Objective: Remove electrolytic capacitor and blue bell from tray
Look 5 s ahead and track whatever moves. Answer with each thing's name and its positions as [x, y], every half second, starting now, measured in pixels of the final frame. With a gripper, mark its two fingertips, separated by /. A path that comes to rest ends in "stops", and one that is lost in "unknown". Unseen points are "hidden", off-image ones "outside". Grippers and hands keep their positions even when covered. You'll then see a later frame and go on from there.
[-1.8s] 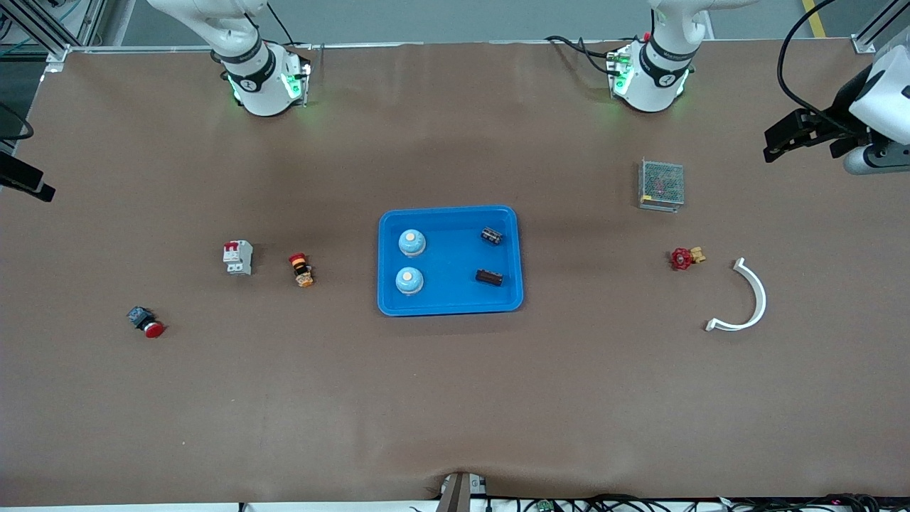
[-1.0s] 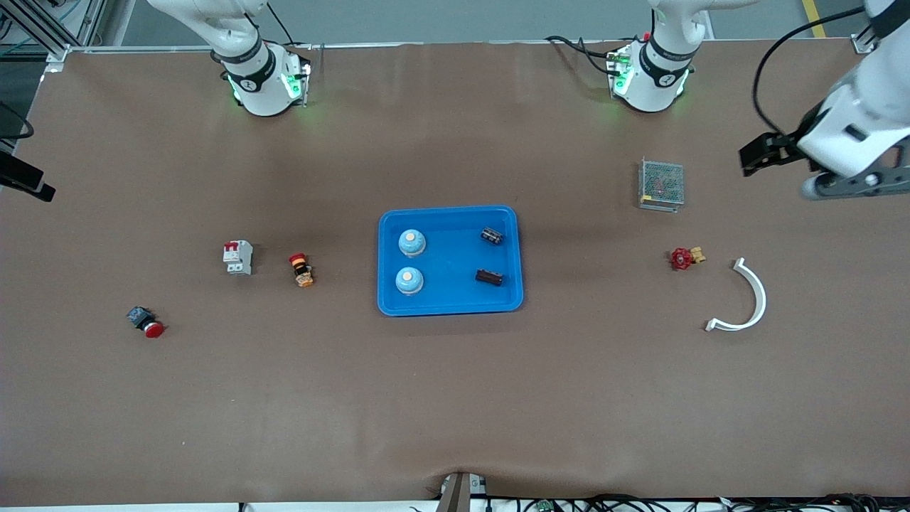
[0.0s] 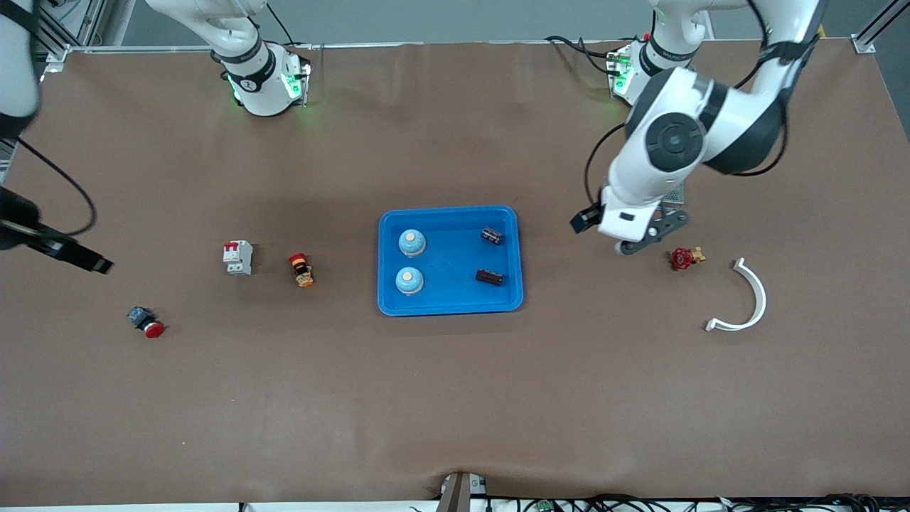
light blue bell: [409, 280] [409, 280] [409, 280] [409, 280] [409, 280] [409, 280] [409, 280] [415, 279] [431, 276] [375, 273] [319, 272]
robot's left gripper: [581, 228]/[618, 206] [514, 244]/[537, 218] [496, 246]/[511, 224] [483, 247]/[494, 228] [484, 243]/[490, 232] [487, 247]/[493, 236] [522, 256]/[529, 245] [598, 269]/[607, 258] [655, 270]/[665, 260] [677, 285]/[687, 276] [689, 291]/[699, 283]
robot's right gripper: [68, 247]/[108, 268] [238, 266]/[257, 304] [309, 289]/[314, 328] [359, 282]/[361, 320] [386, 270]/[390, 306] [397, 265]/[403, 300] [401, 268]/[407, 302] [412, 273]/[416, 296] [423, 268]/[431, 290] [372, 259]/[392, 275] [292, 274]/[319, 283]

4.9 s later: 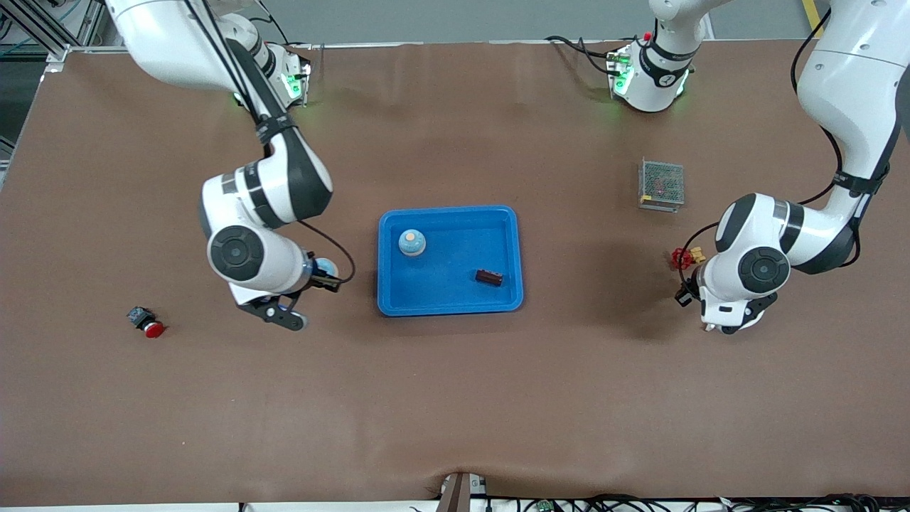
light blue bell: [324, 270] [296, 281] [269, 291] [256, 296] [259, 296] stops
robot's left gripper: [687, 290]/[697, 282] [688, 295]/[699, 286] [670, 308]/[698, 284] [627, 310]/[653, 282] [560, 298]/[584, 269] [510, 286]/[529, 259] [485, 289]/[498, 266] [483, 285]/[491, 270] [488, 286]/[494, 276] [512, 274]/[519, 263] [577, 258]/[584, 248]
robot's right gripper: [305, 272]/[331, 281] [249, 292]/[275, 297] [246, 297]/[270, 300] [240, 296]/[264, 298] [245, 297]/[269, 300] [248, 301]/[271, 303] [245, 295]/[278, 302] [249, 287]/[276, 307] [251, 274]/[278, 296] [238, 273]/[261, 298] [282, 259]/[296, 295]

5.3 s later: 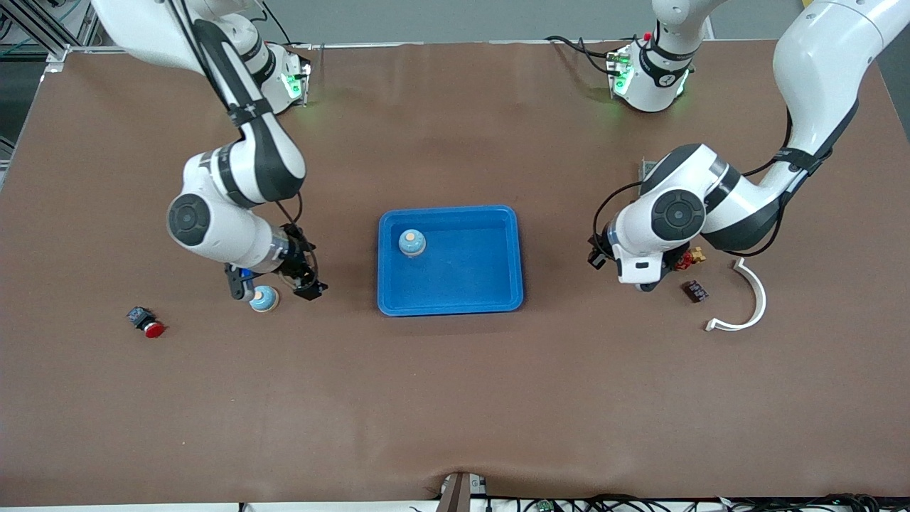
light blue bell: [411, 242] [411, 242] [411, 242] [411, 242] [411, 242] [411, 242] [411, 242] [412, 244] [402, 249] [366, 259] [331, 269]
robot's left gripper: [598, 251]/[606, 241] [636, 243]/[645, 234] [653, 234]/[663, 227] [665, 230]/[676, 225] [665, 231]/[676, 226] [661, 235]/[672, 230] [658, 235]/[669, 230] [651, 245]/[679, 231] [658, 269]/[693, 249] [629, 287]/[667, 267] [601, 299]/[641, 281]
robot's right gripper: [312, 250]/[324, 287] [361, 234]/[366, 271] [386, 225]/[390, 260] [396, 229]/[399, 263] [403, 232]/[407, 266] [411, 225]/[416, 259] [411, 225]/[416, 259] [410, 233]/[415, 255] [411, 235]/[418, 256] [390, 239]/[403, 260] [321, 261]/[343, 277]

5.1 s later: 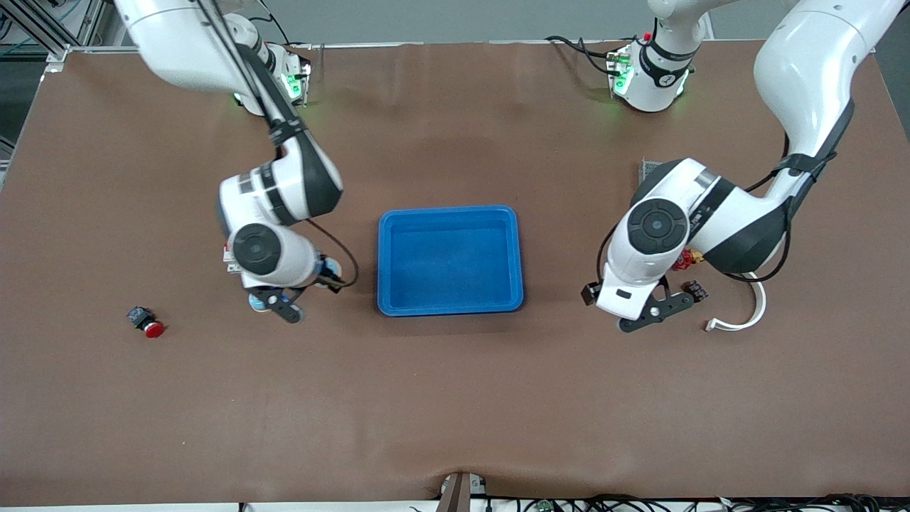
light blue bell: [327, 270] [254, 288] [202, 298] stops
robot's left gripper: [597, 299]/[638, 282] [577, 310]/[619, 291] [639, 290]/[688, 274] [709, 242]/[763, 229] [754, 199]/[815, 186] [780, 174]/[843, 168] [775, 167]/[837, 162] [773, 165]/[835, 160] [766, 165]/[825, 161] stops
robot's right gripper: [312, 264]/[334, 279] [237, 285]/[263, 296] [184, 297]/[210, 304] [192, 296]/[217, 301] [184, 294]/[208, 298] [177, 295]/[202, 298] [179, 295]/[203, 299] [184, 296]/[207, 300] [178, 292]/[212, 299] [164, 288]/[202, 295] [114, 287]/[159, 293]

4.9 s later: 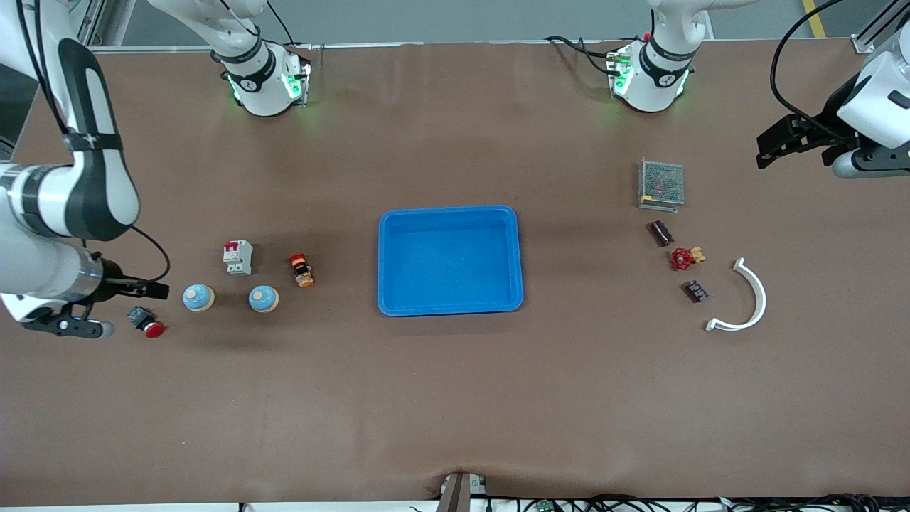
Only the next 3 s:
robot's right gripper: [123, 288]/[166, 295] [71, 266]/[123, 274] [41, 234]/[95, 241] [20, 198]/[76, 205] [21, 191]/[77, 197] [32, 198]/[88, 204] [37, 202]/[92, 208]

